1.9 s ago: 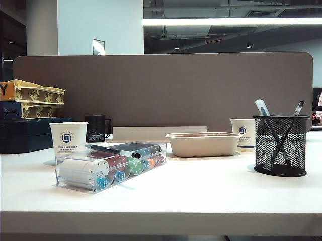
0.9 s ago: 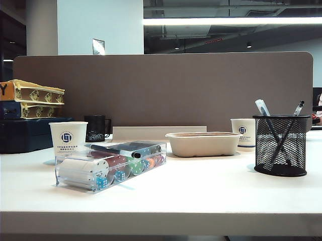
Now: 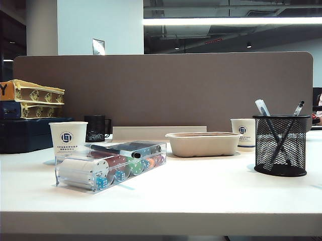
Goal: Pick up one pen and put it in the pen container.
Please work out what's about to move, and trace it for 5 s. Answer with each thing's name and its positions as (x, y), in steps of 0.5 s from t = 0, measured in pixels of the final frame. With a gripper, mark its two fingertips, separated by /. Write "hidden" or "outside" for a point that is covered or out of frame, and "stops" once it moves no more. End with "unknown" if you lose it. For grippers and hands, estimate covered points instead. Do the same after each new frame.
robot's left gripper: outside (9, 43)/(11, 42) (24, 55)/(26, 54) (30, 77)/(39, 71) (44, 84)/(53, 77) (50, 101)/(59, 95) (49, 114)/(58, 108) (47, 116)/(56, 110) (59, 110)/(68, 105) (58, 120)/(68, 114) (58, 121)/(68, 116)
robot's right gripper: outside (286, 1)/(291, 5) (260, 30)/(265, 36) (213, 44)/(221, 54) (186, 61)/(193, 70) (180, 69)/(188, 79) (141, 101)/(150, 111) (138, 120)/(151, 127) (141, 121)/(152, 123) (133, 131)/(145, 132) (118, 144)/(131, 143)

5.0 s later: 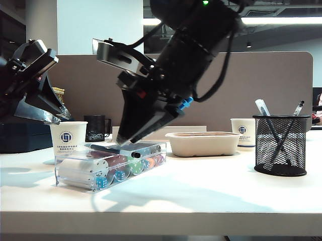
black gel pen with clear cap: (112, 150) (112, 150) (112, 150) (112, 150) (112, 150) (105, 150) stops
robot's left gripper: (58, 121)/(68, 116) (59, 121)/(68, 115) (59, 121)/(68, 115) (59, 121)/(68, 115) (59, 121)/(68, 115) (59, 121)/(68, 115) (59, 121)/(69, 115) (60, 119)/(69, 113) (63, 114)/(72, 108) stops
robot's right gripper: (118, 144)/(131, 143) (116, 141)/(129, 141) (117, 154)/(130, 153) (118, 163)/(131, 161) (120, 162)/(129, 161) (121, 162)/(127, 161) (122, 162)/(127, 161) (121, 150)/(125, 150) (122, 152)/(127, 151) (123, 154)/(129, 153) (125, 156)/(130, 156)

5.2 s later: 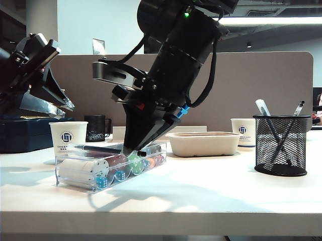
black gel pen with clear cap: (107, 150) (110, 149) (108, 148) (109, 136) (118, 120) (131, 106) (131, 81) (124, 65) (118, 61) (117, 53) (109, 47)
robot's left gripper: (63, 114)/(72, 108) (63, 115)/(72, 109) (63, 115)/(72, 109) (63, 115)/(72, 109) (74, 99)/(82, 91) (84, 66)/(90, 56) (88, 53)/(93, 42) (90, 47)/(94, 36) stops
robot's right gripper: (125, 156)/(131, 156) (127, 170)/(133, 169) (129, 169)/(131, 169) (127, 157)/(130, 157) (137, 132)/(140, 132) (150, 127)/(152, 127) (145, 99)/(147, 99) (133, 83)/(136, 83) (131, 76)/(133, 76) (131, 72)/(133, 72) (123, 65)/(125, 66)

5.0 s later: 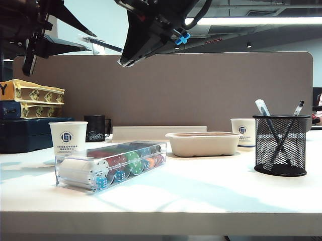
black gel pen with clear cap: (109, 46) (101, 44) (101, 46) (104, 49) (114, 52) (125, 50) (142, 43) (167, 37) (196, 38) (224, 44) (240, 63)
robot's left gripper: (90, 48)/(94, 36) (91, 46)/(94, 36) (92, 43)/(93, 38) (92, 42)/(93, 39) (106, 39)/(107, 37) (118, 31)/(119, 29) (135, 14)/(136, 12) (159, 18)/(160, 16) (185, 14)/(186, 12) (220, 22)/(222, 20) (234, 43)/(236, 42)
robot's right gripper: (122, 65)/(124, 66) (115, 63)/(118, 64) (108, 61)/(124, 66) (117, 65)/(138, 71) (138, 5)/(162, 18) outside outside outside outside outside outside

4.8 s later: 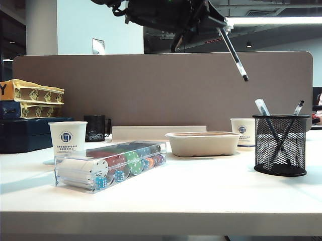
black gel pen with clear cap: (232, 50) (251, 80) (262, 75) (262, 104) (272, 117) (275, 129) (274, 132) (270, 130) (267, 126) stops
robot's left gripper: (230, 28)/(232, 26) (252, 53)/(253, 52) (263, 45)/(264, 43) (267, 73)/(269, 73) (279, 90)/(281, 90) (283, 101)/(285, 101) (281, 103)/(284, 102) (266, 110)/(284, 106) (269, 77)/(287, 70) (245, 65)/(262, 60) (218, 42)/(231, 38)

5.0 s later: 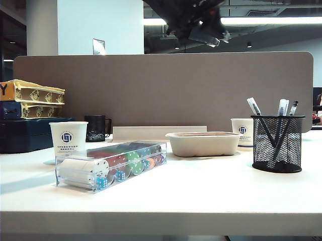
robot's left gripper: (218, 42)/(229, 38) (206, 23)/(212, 20) outside outside outside outside outside outside outside outside outside

